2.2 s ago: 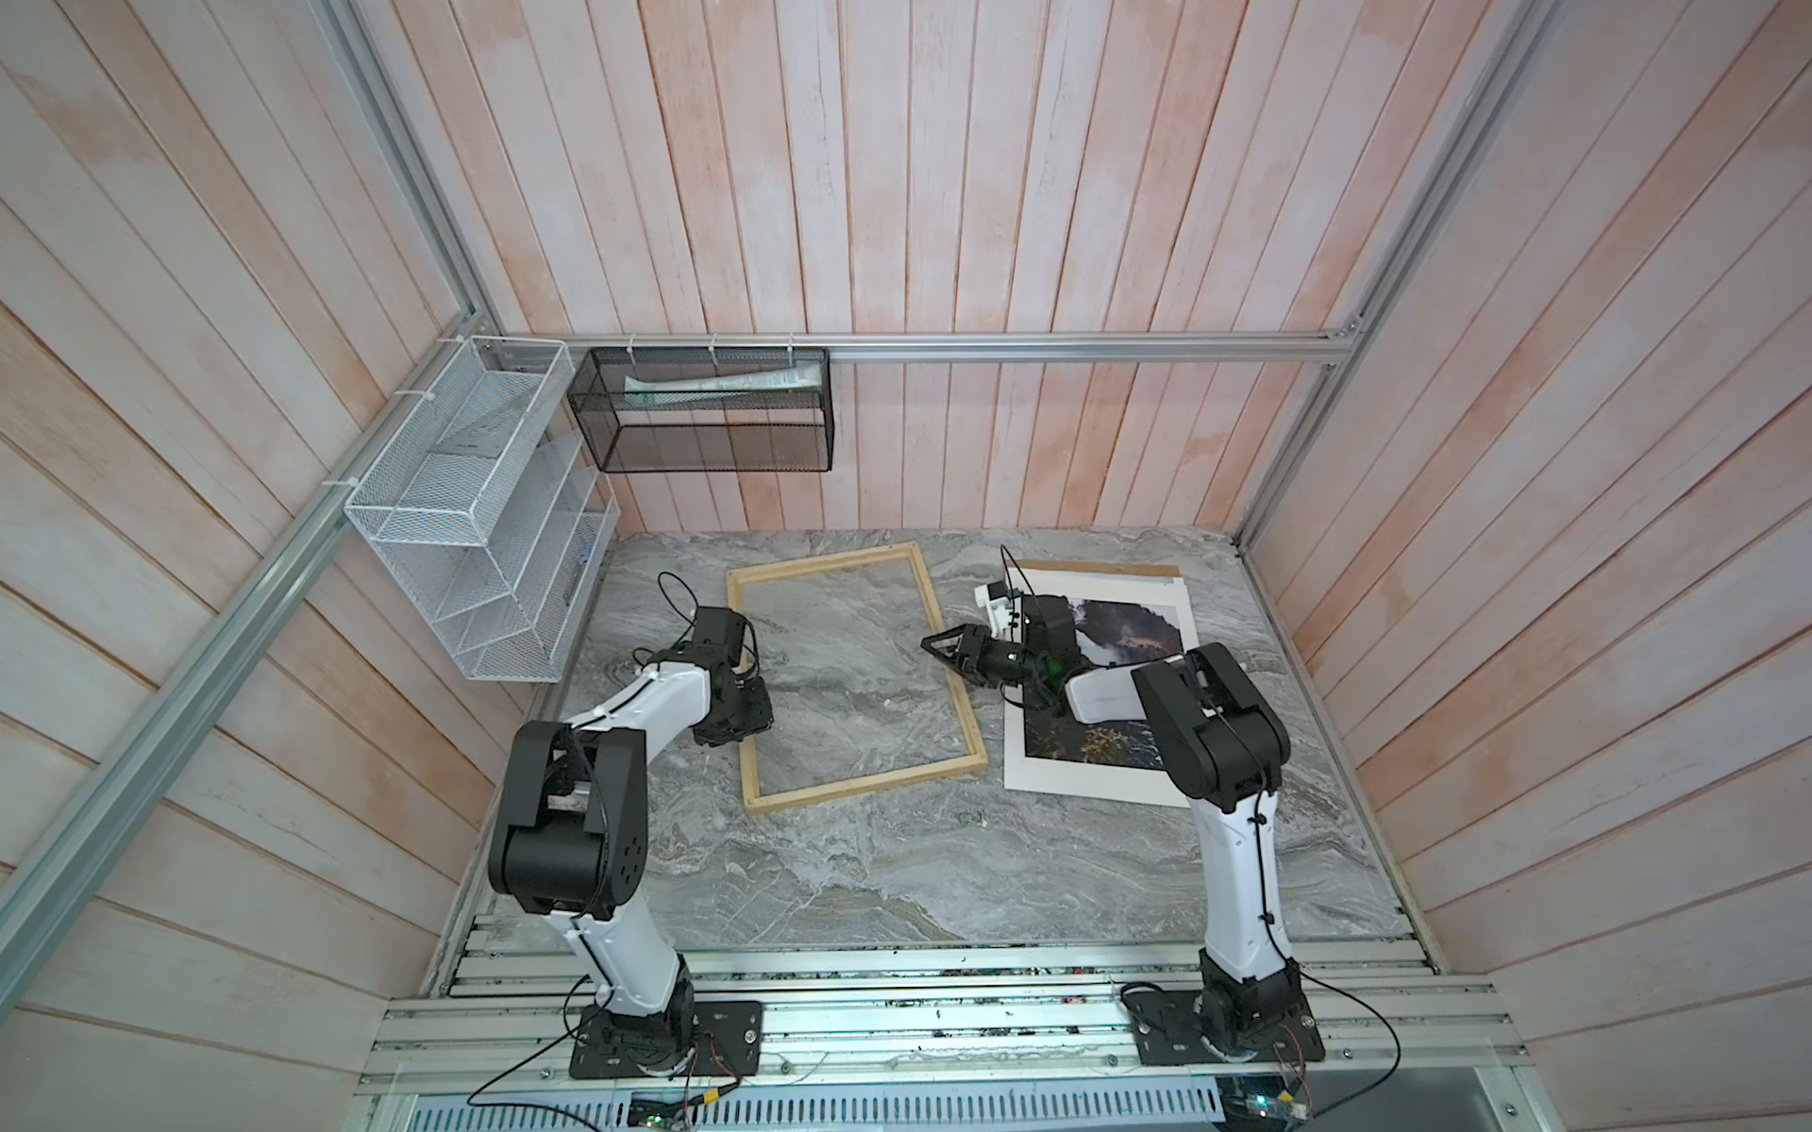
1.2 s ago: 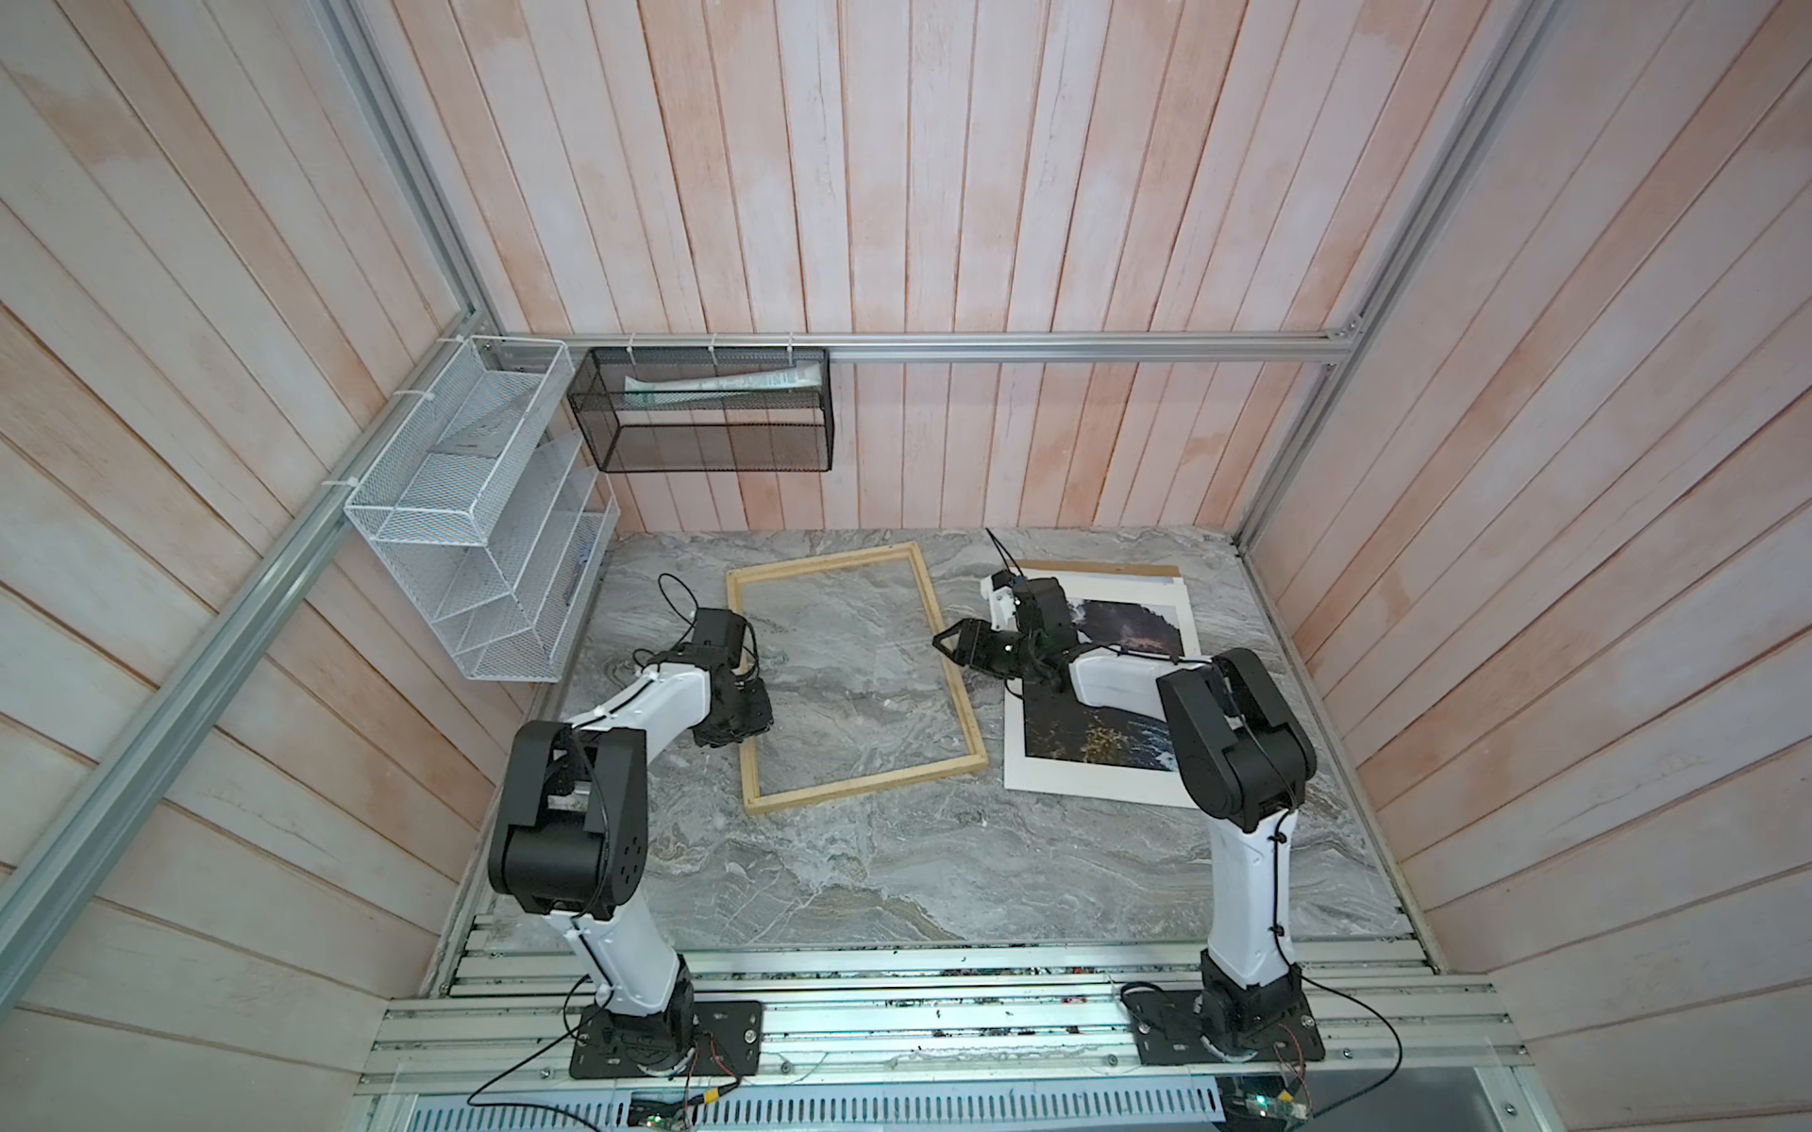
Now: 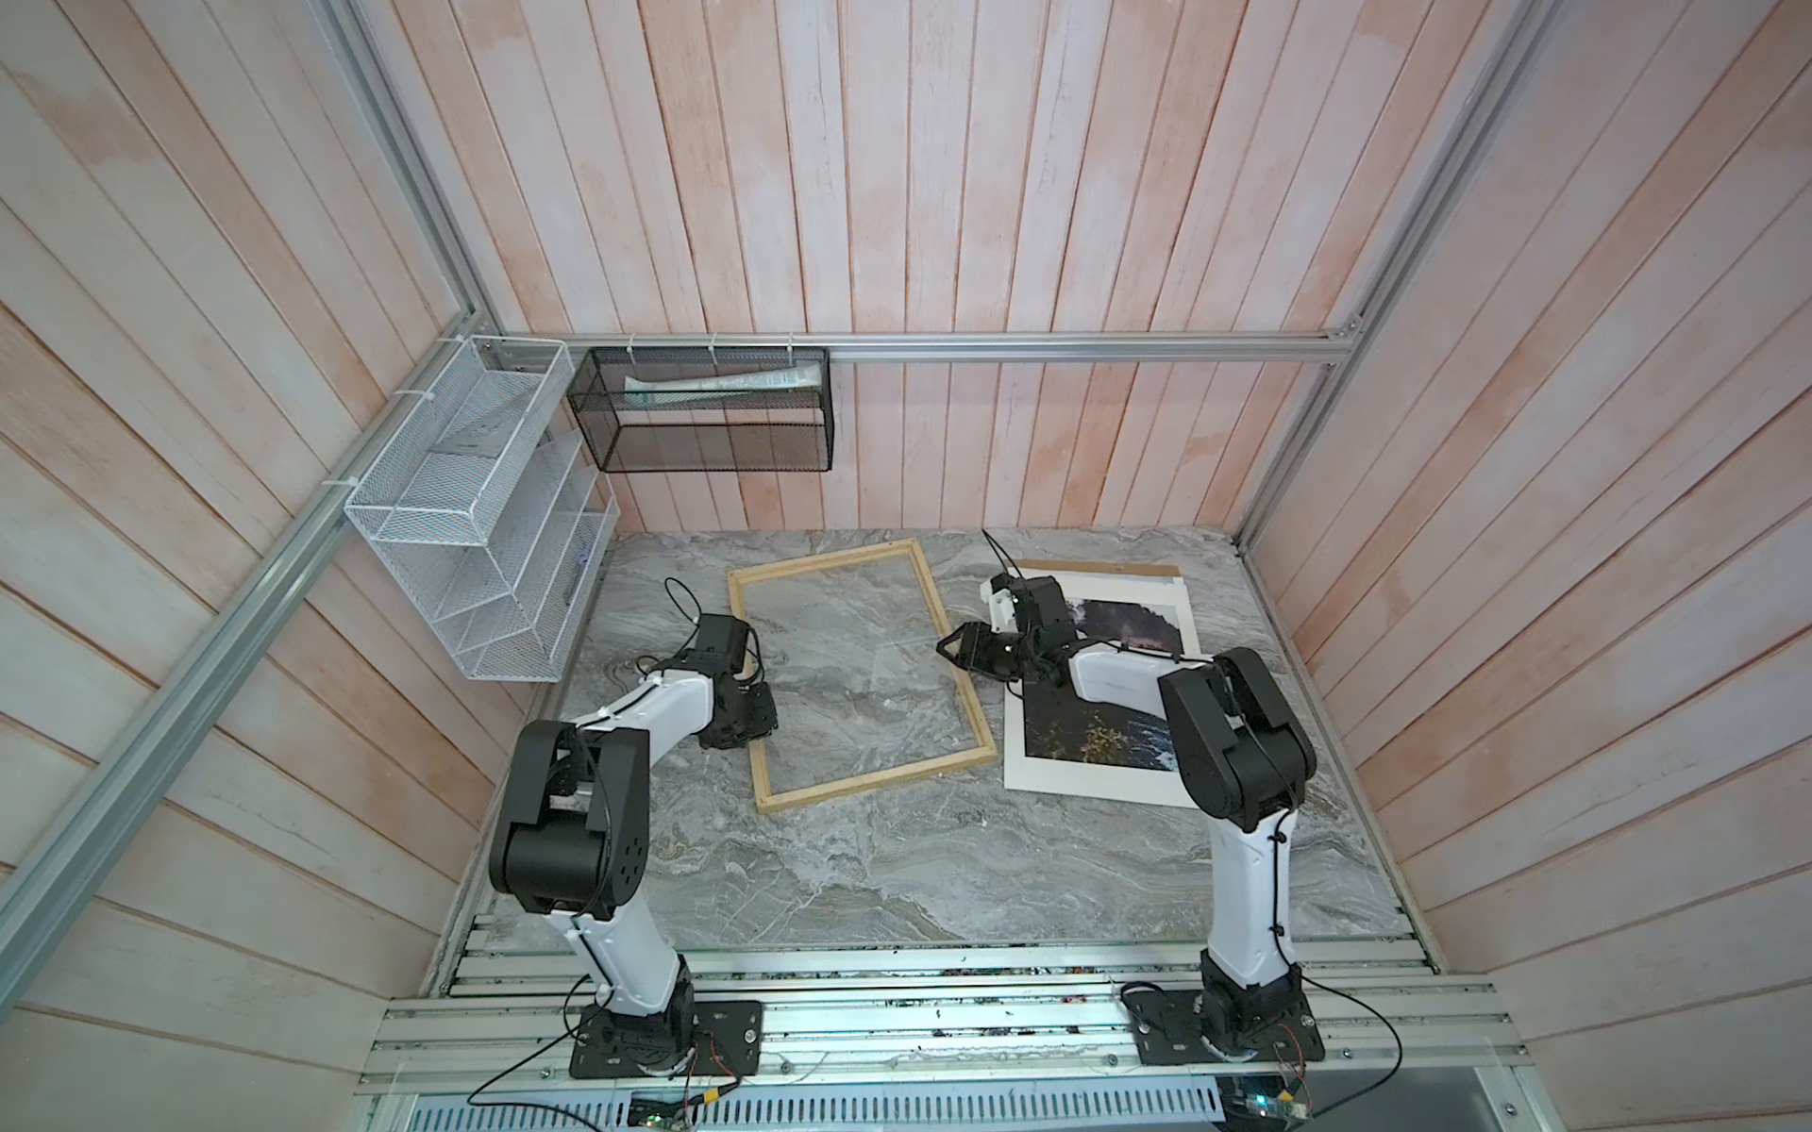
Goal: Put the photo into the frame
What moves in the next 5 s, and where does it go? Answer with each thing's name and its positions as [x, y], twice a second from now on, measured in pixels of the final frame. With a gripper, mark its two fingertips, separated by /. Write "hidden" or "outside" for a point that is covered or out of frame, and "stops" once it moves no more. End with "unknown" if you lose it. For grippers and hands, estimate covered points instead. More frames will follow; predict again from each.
robot's right gripper: [937, 647]/[957, 654] [933, 650]/[952, 657] [920, 664]/[938, 671] [934, 659]/[959, 664] [940, 668]/[968, 670] [943, 678]/[968, 680] [942, 678]/[969, 680] [941, 690]/[968, 691] [931, 698]/[954, 702] stops

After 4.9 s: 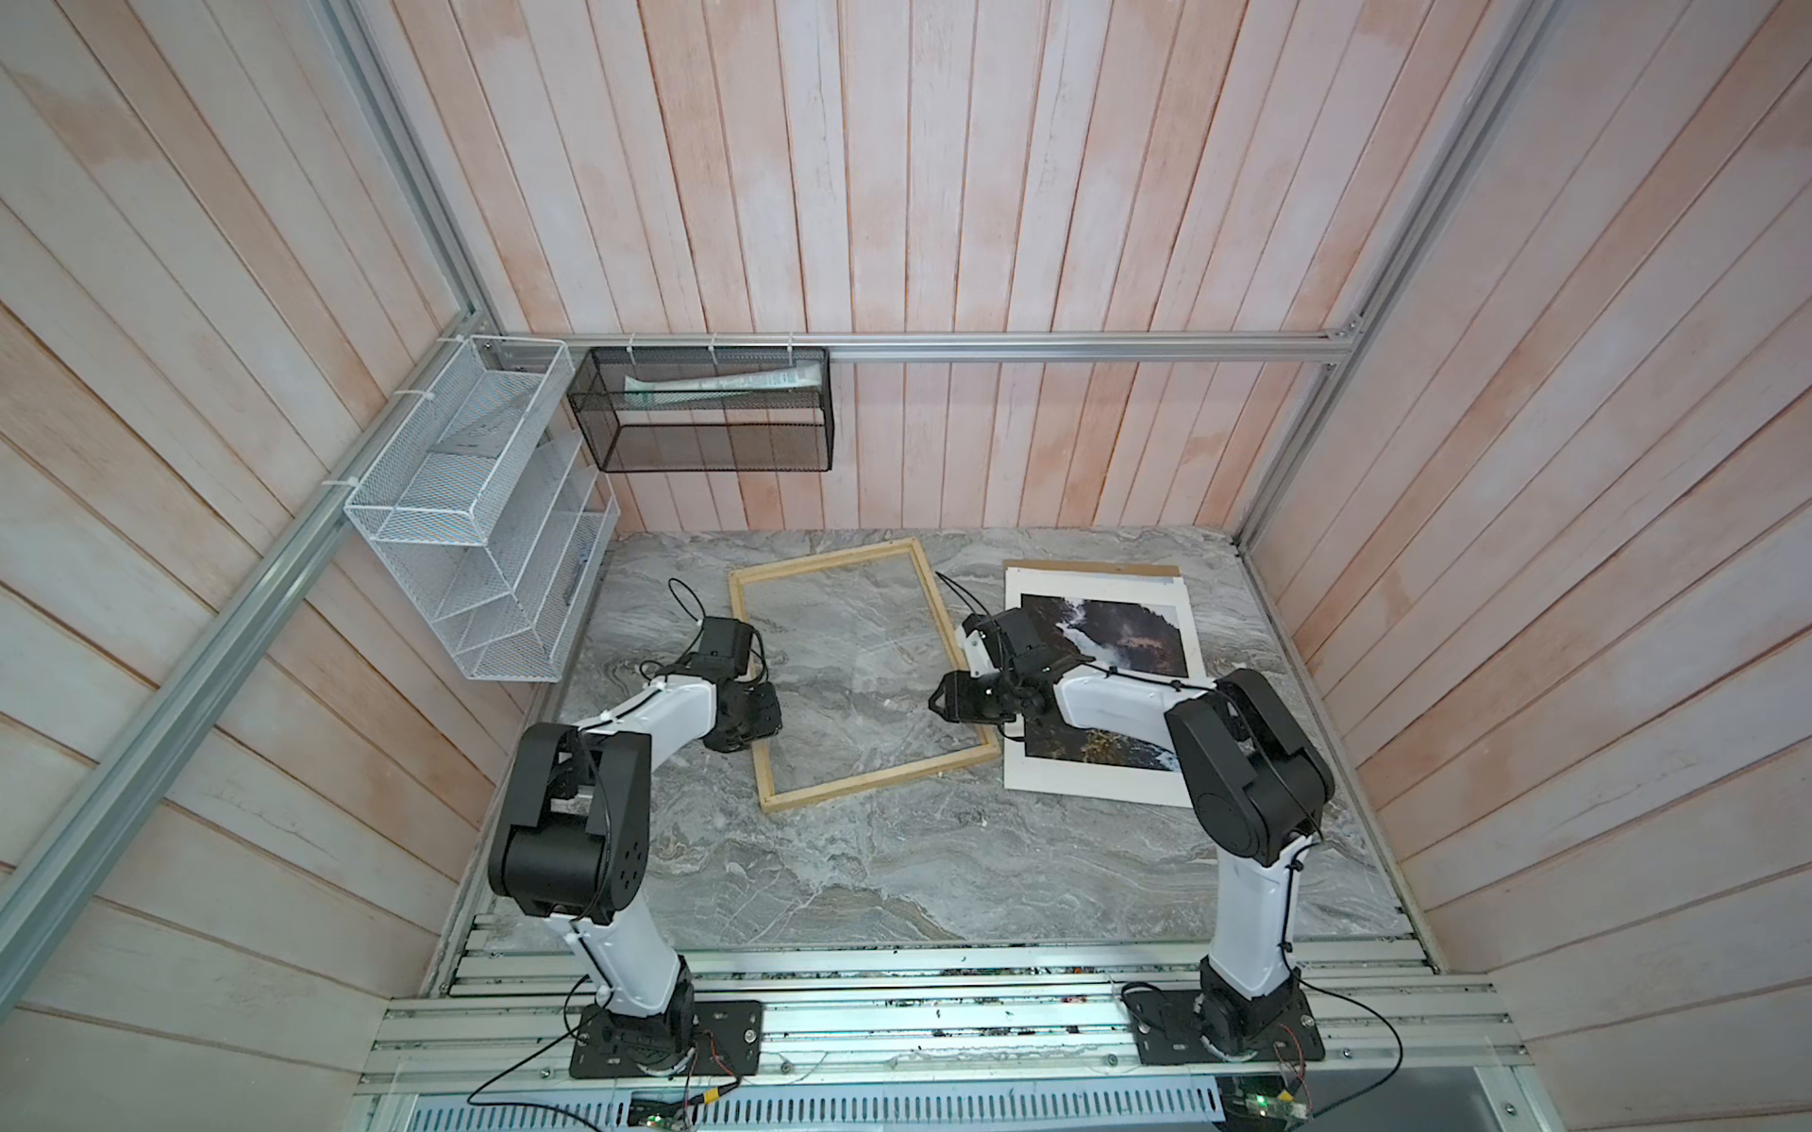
robot's right gripper: [932, 704]/[956, 706] [947, 717]/[973, 717] [939, 742]/[965, 741] [936, 792]/[962, 790] [943, 655]/[976, 655] [933, 581]/[964, 582] [918, 567]/[947, 567] [911, 585]/[940, 586] [907, 579]/[936, 581] [903, 597]/[930, 598] [913, 616]/[941, 617]

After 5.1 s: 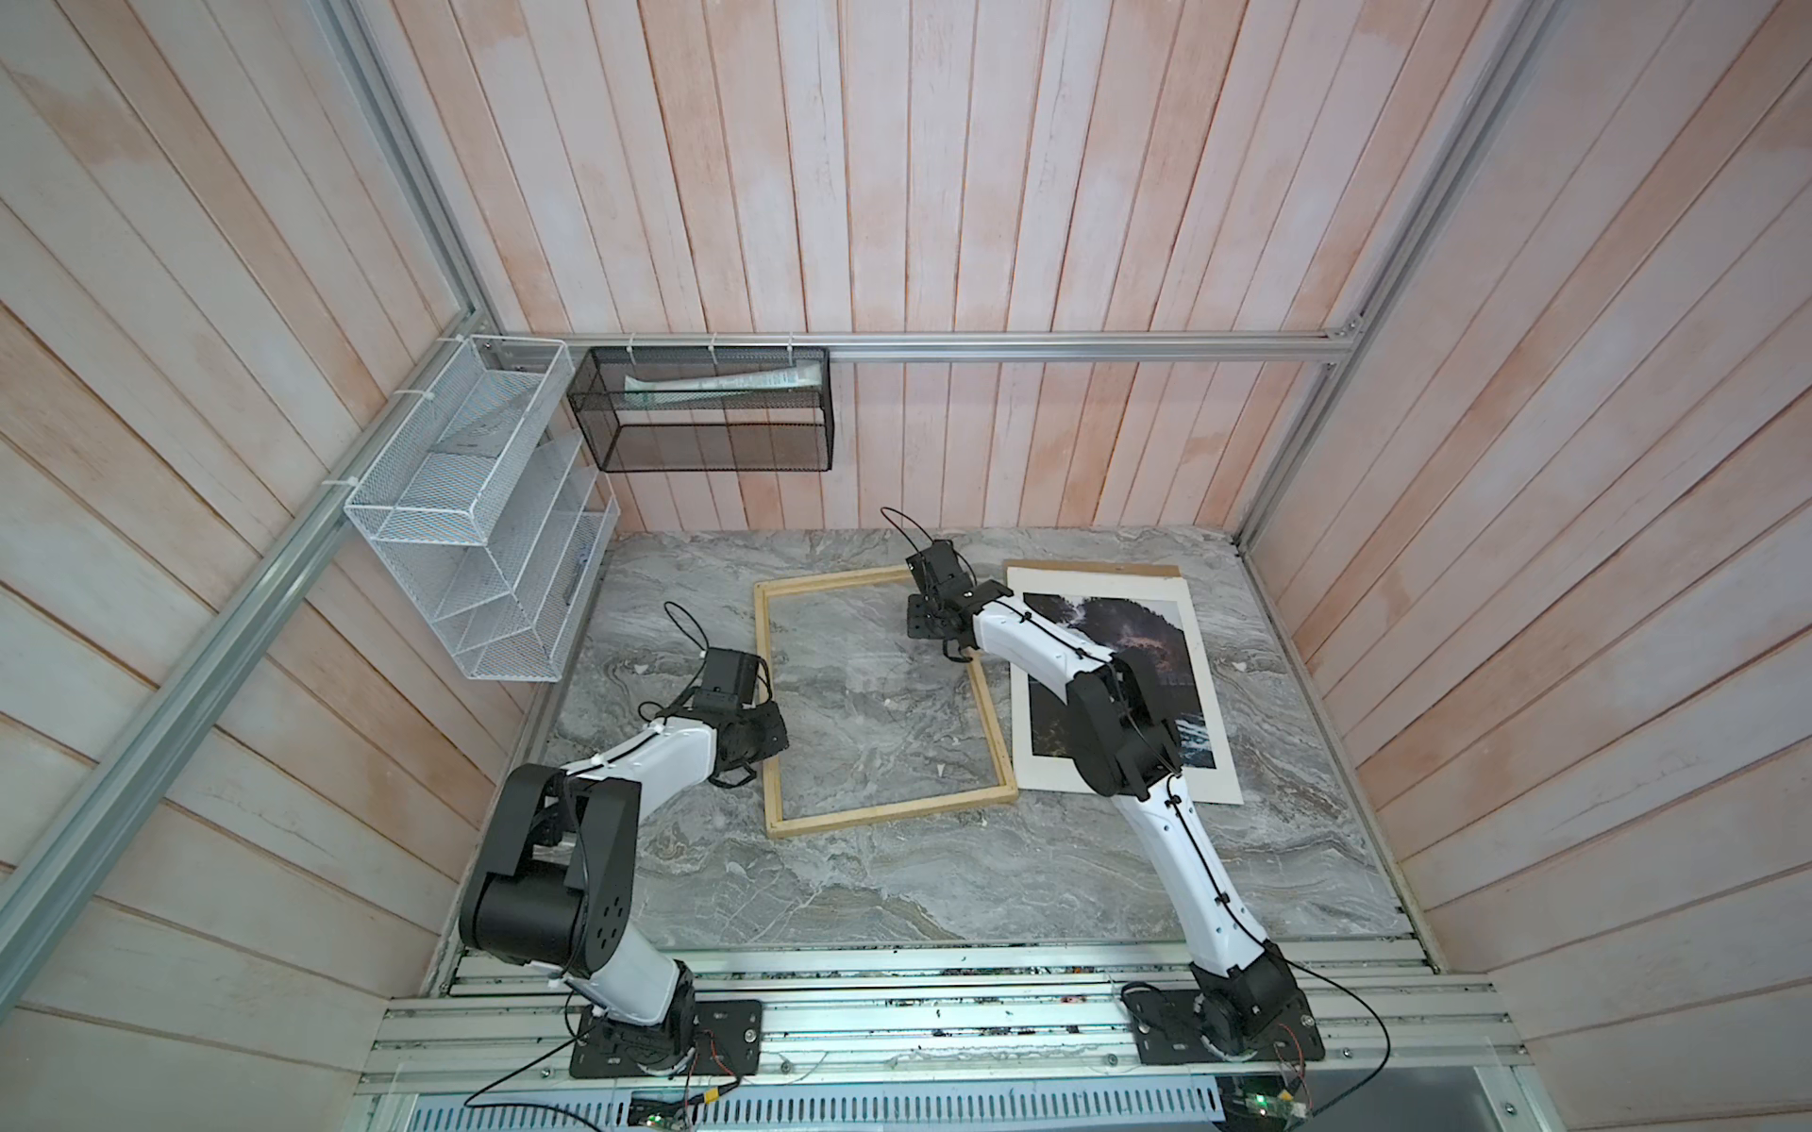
robot's right gripper: [916, 620]/[944, 620] [932, 652]/[961, 652] [935, 699]/[964, 699] [942, 742]/[973, 742] [948, 786]/[980, 785] [942, 790]/[974, 790] [904, 780]/[935, 781] [821, 802]/[847, 799] [880, 713]/[910, 713] [977, 698]/[1009, 699] [996, 713]/[1022, 716]

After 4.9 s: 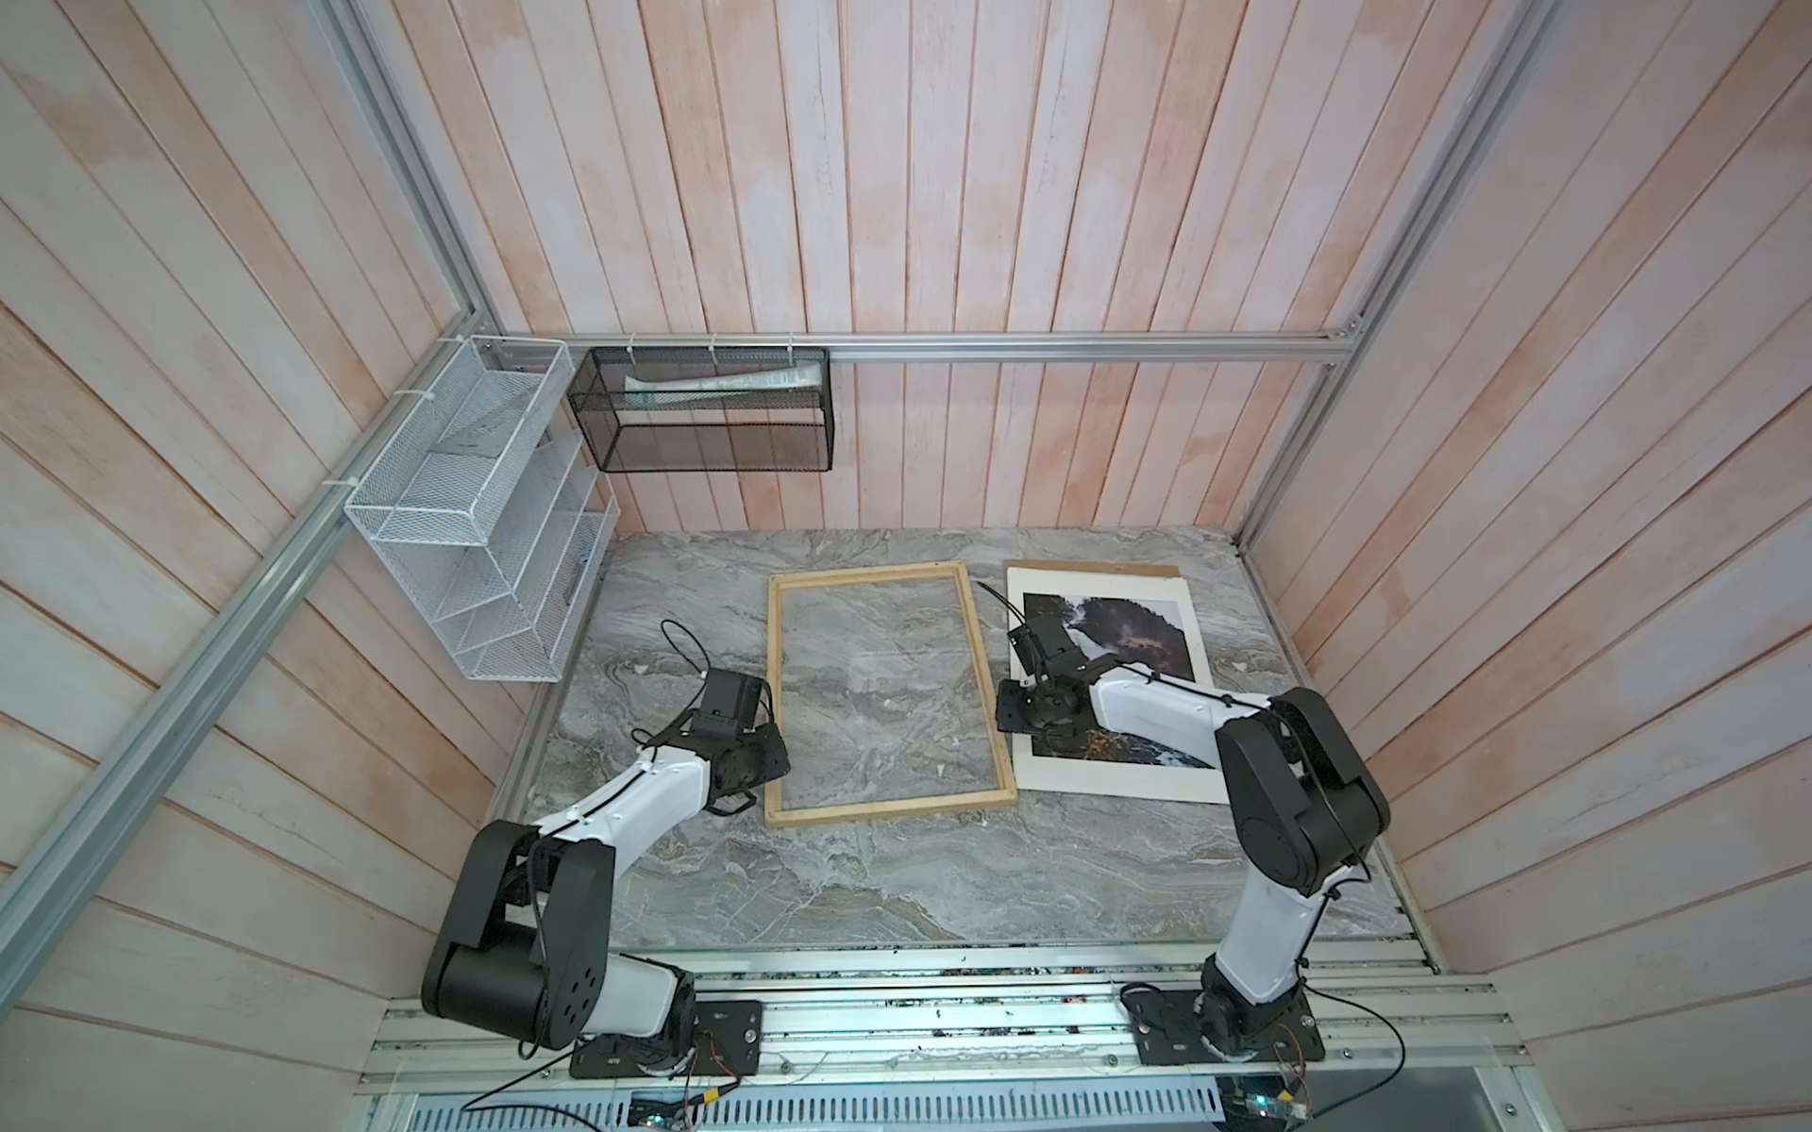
robot's right gripper: [997, 714]/[1025, 717] [983, 707]/[1003, 709] [980, 701]/[993, 703] [969, 697]/[985, 701] [1011, 682]/[1045, 688] [1005, 714]/[1037, 719] [991, 708]/[1020, 712] stops

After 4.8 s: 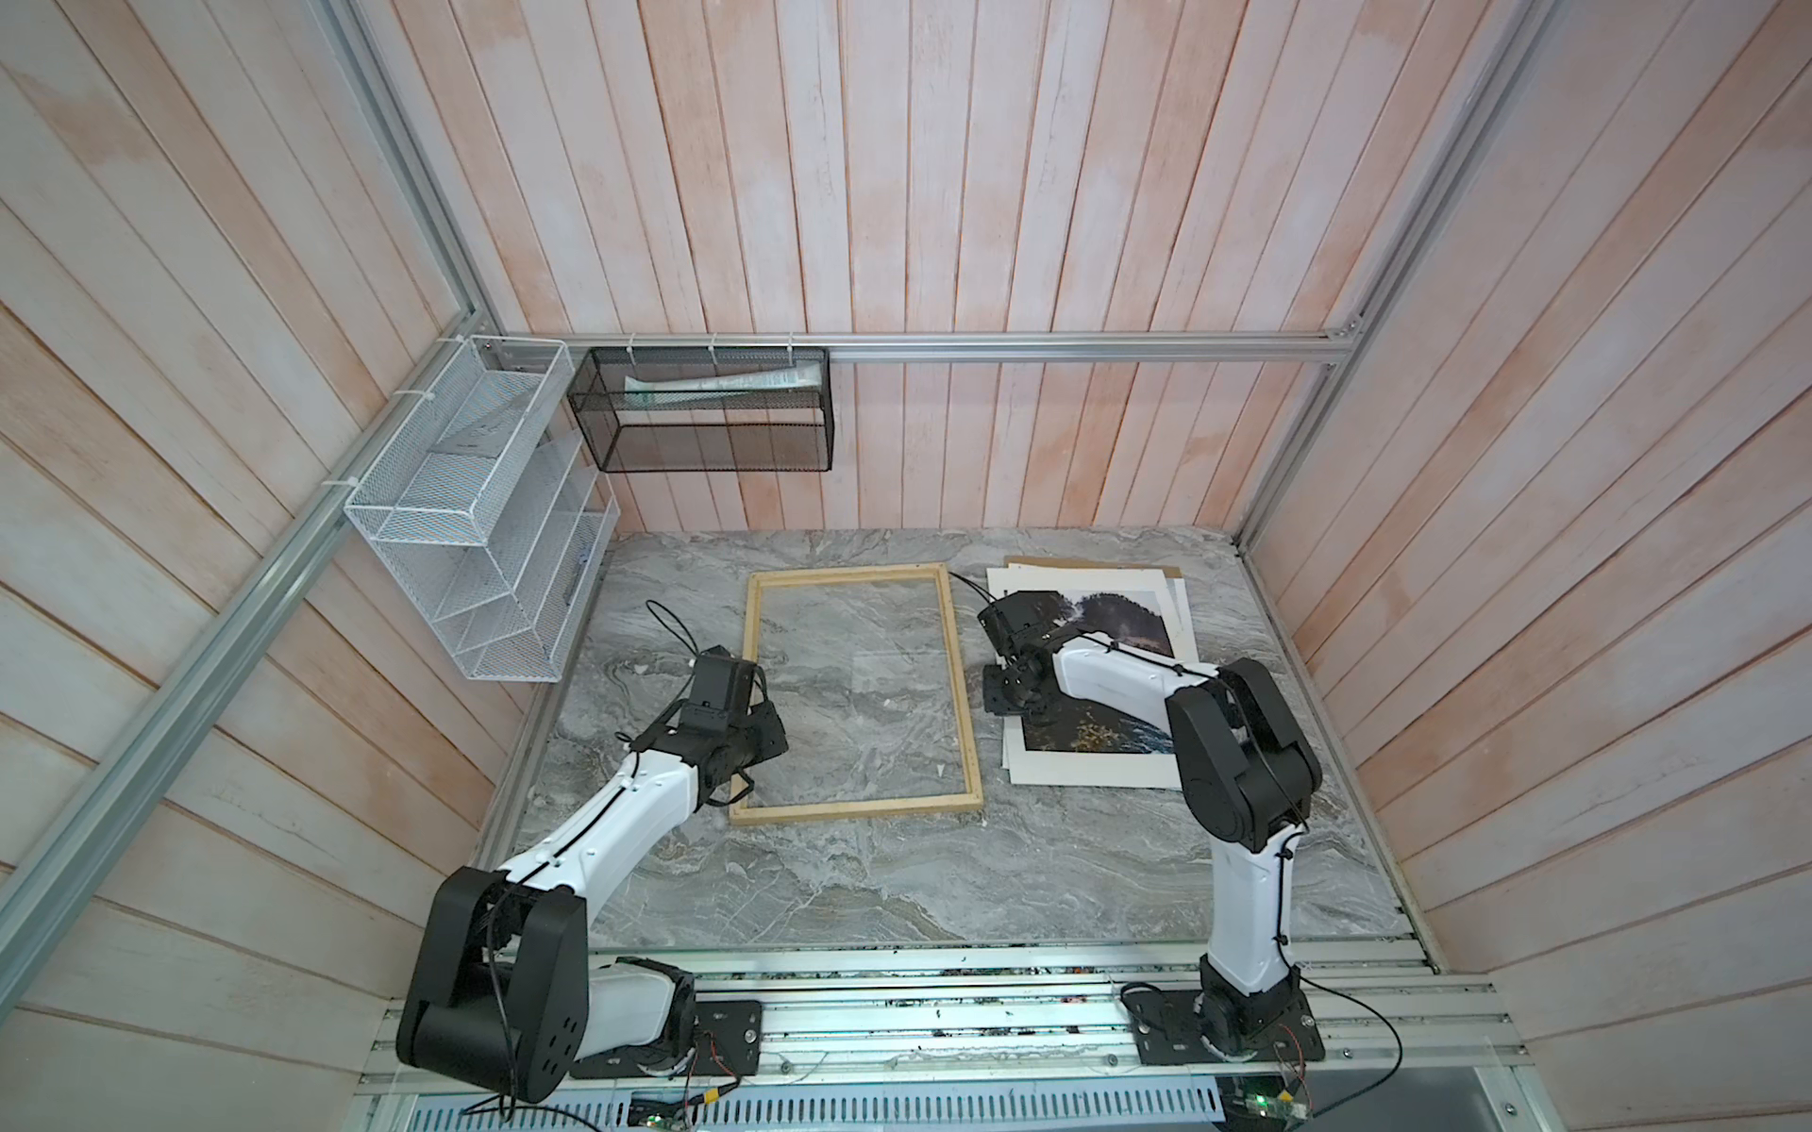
white mat board: [1093, 674] [1076, 675] [1033, 670] [993, 668] [985, 671] [987, 671] [995, 668] [985, 666] [933, 654] [902, 662] [895, 665]
robot's left gripper: [753, 736]/[777, 727] [758, 735]/[781, 726] [766, 735]/[789, 727] [791, 734]/[814, 726] [848, 744]/[871, 735] [901, 752]/[922, 744] [920, 745]/[926, 743] [919, 736]/[919, 736] [864, 719]/[864, 719] [820, 743]/[820, 743] [810, 746]/[810, 746]
robot's right gripper: [1000, 702]/[1016, 702] [983, 700]/[998, 700] [938, 693]/[952, 693] [889, 700]/[914, 701] [997, 675]/[1027, 682] [1068, 693]/[1100, 703] [1073, 693]/[1105, 702] [1063, 700]/[1093, 709] [1047, 717]/[1073, 725] [1028, 710]/[1052, 719] [998, 702]/[1014, 708]

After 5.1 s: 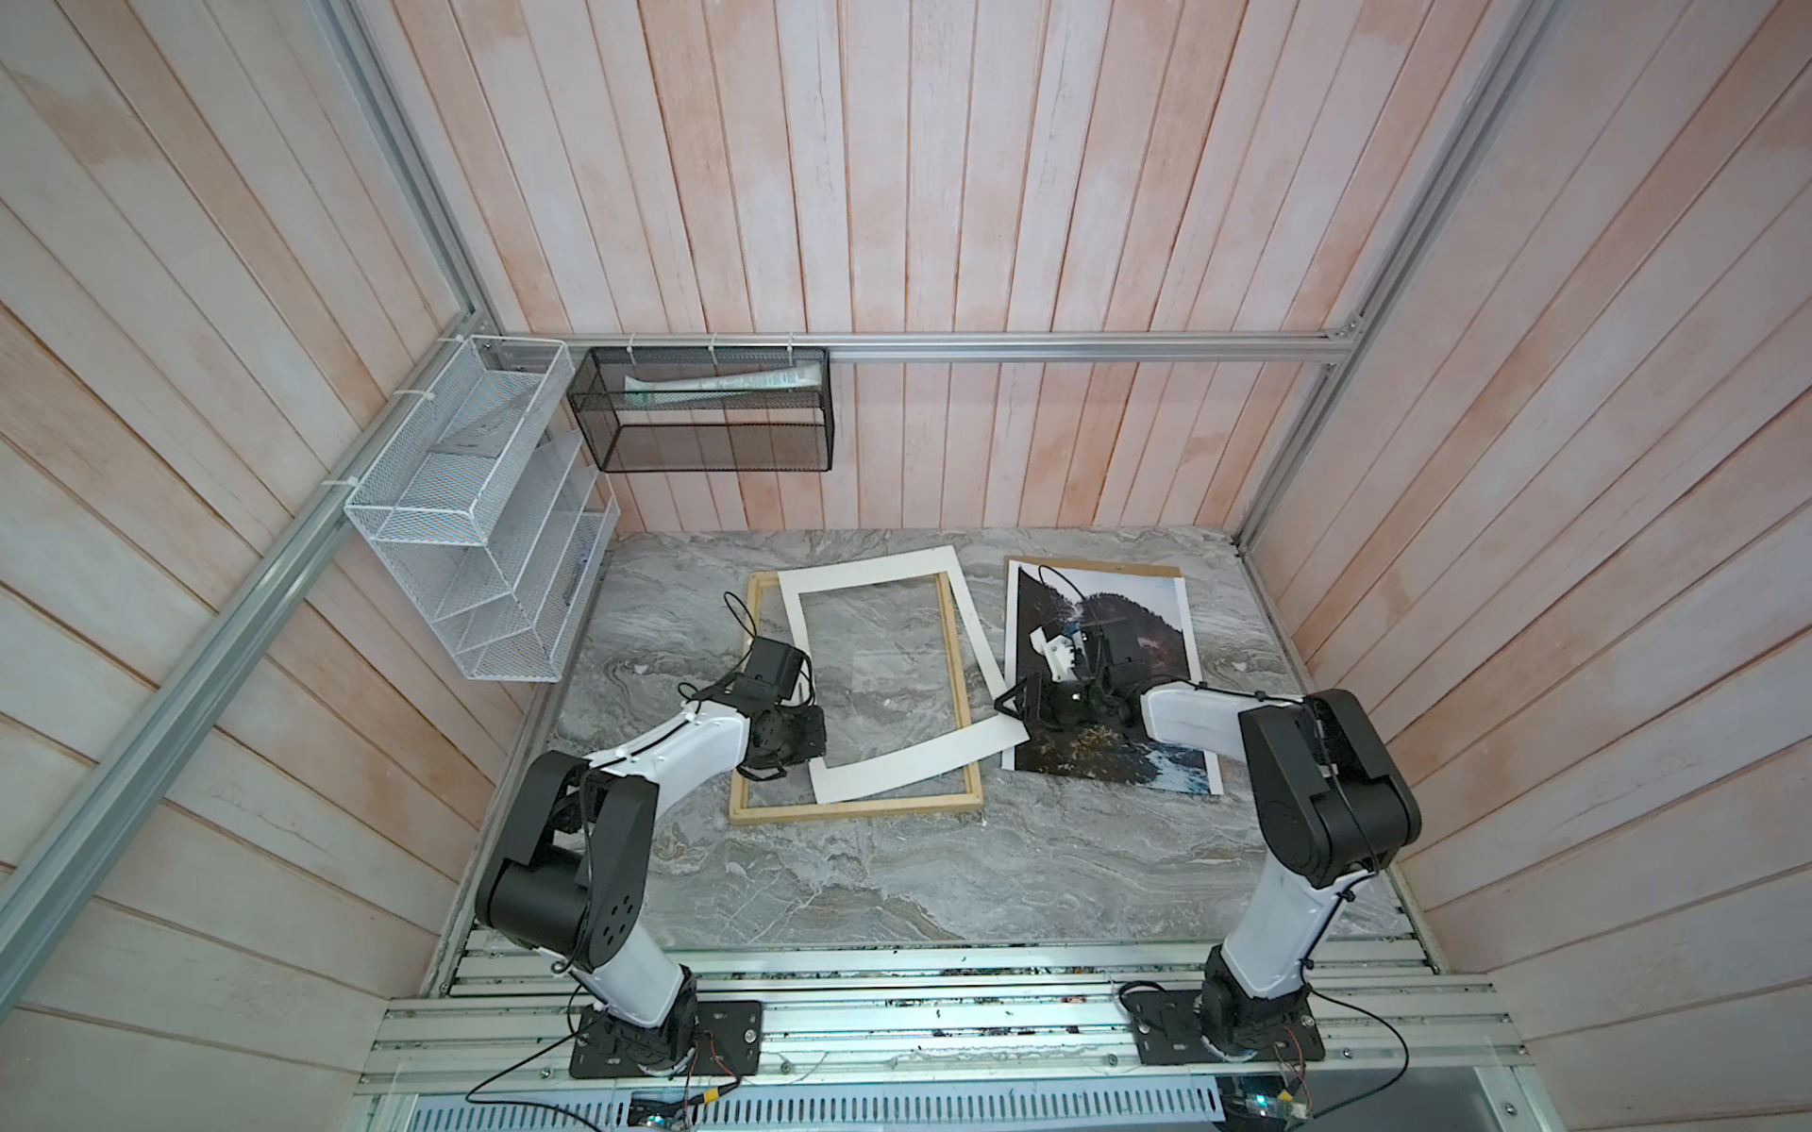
white mat board: [895, 665] [881, 671] [866, 676] [855, 682] [855, 685] [852, 688] [852, 688] [852, 688] [852, 688] [878, 693] [883, 699]
robot's left gripper: [810, 746]/[810, 746] [791, 745]/[813, 741] [734, 719]/[765, 707] [714, 724]/[745, 710] [714, 726]/[745, 713] [717, 733]/[747, 721] [726, 751]/[753, 740] [733, 758]/[756, 750] [736, 756]/[753, 752] [761, 764]/[776, 761] [765, 765]/[792, 758]
robot's right gripper: [997, 704]/[1008, 708] [992, 721]/[992, 721] [960, 733]/[960, 733] [940, 734]/[941, 734] [934, 739]/[955, 743] [959, 727]/[987, 727] [947, 755]/[974, 753] [952, 759]/[973, 756] [956, 758]/[974, 755] [980, 768]/[1002, 765] [1004, 731]/[1037, 730]

